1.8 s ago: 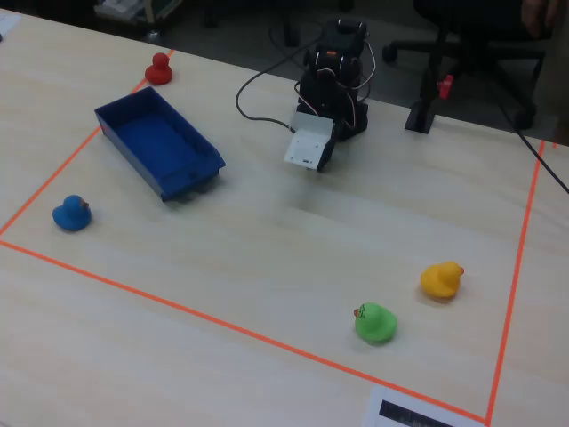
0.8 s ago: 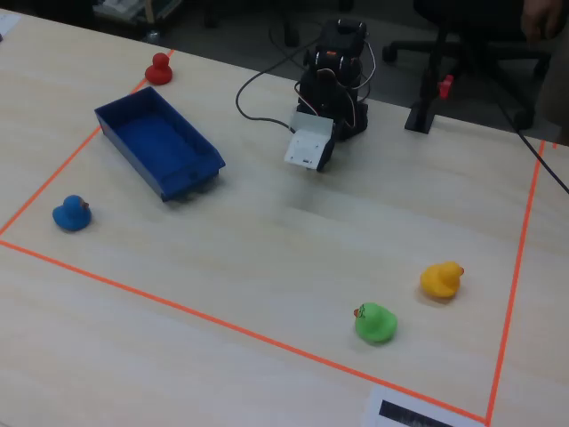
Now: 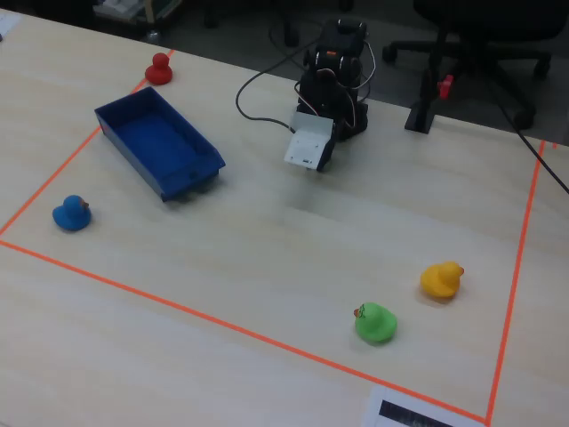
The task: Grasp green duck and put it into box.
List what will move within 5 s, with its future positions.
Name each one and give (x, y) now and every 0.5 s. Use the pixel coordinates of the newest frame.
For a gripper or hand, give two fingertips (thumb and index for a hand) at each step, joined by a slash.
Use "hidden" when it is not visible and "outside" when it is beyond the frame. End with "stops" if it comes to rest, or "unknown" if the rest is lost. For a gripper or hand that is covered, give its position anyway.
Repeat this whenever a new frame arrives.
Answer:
green rubber duck: (375, 323) (375, 323) (375, 323) (375, 323) (375, 323) (375, 323) (375, 323) (377, 322) (377, 322) (374, 322) (353, 307)
human hand on the left: outside outside outside outside (19, 7)/(5, 13) (46, 17)/(36, 25) (40, 21)/(30, 34) (42, 19)/(32, 32) (36, 20)/(25, 34) stops
gripper: (311, 170)/(314, 171) (311, 170)/(314, 171) (310, 170)/(311, 170) (307, 180)/(310, 180) (325, 218)/(360, 219) (343, 276)/(402, 273) (353, 305)/(411, 302) (360, 322)/(417, 319) (354, 331)/(409, 329) (356, 336)/(390, 335) (357, 330)/(363, 330)

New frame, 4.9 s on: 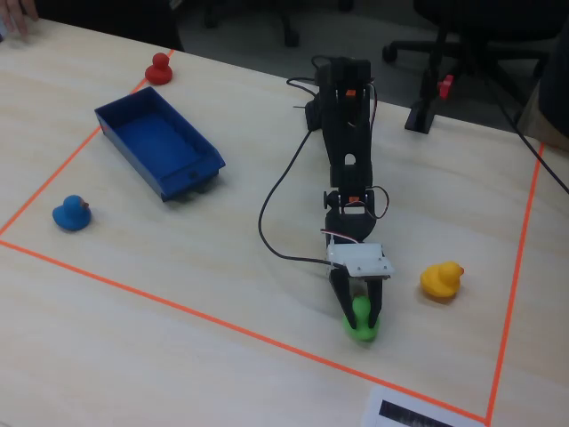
green rubber duck: (361, 319) (320, 256) (206, 142) (148, 97) (146, 113) (154, 122) (163, 129) (172, 141) stops
human hand on the left: (36, 20)/(25, 35) (41, 14)/(29, 27) (38, 12)/(26, 11) outside outside outside outside outside outside outside outside
human hand on the right: outside outside outside outside (547, 159)/(562, 170) (548, 163)/(560, 172) (558, 153)/(565, 160) outside outside outside outside
gripper: (358, 333)/(363, 332) (318, 279)/(324, 279) (177, 155)/(179, 157) (140, 96)/(140, 99) (128, 120)/(127, 123) (144, 122)/(145, 126) (146, 118)/(148, 129) (170, 112)/(170, 112) (305, 166)/(305, 166) (313, 172)/(313, 172) (312, 170)/(315, 171)

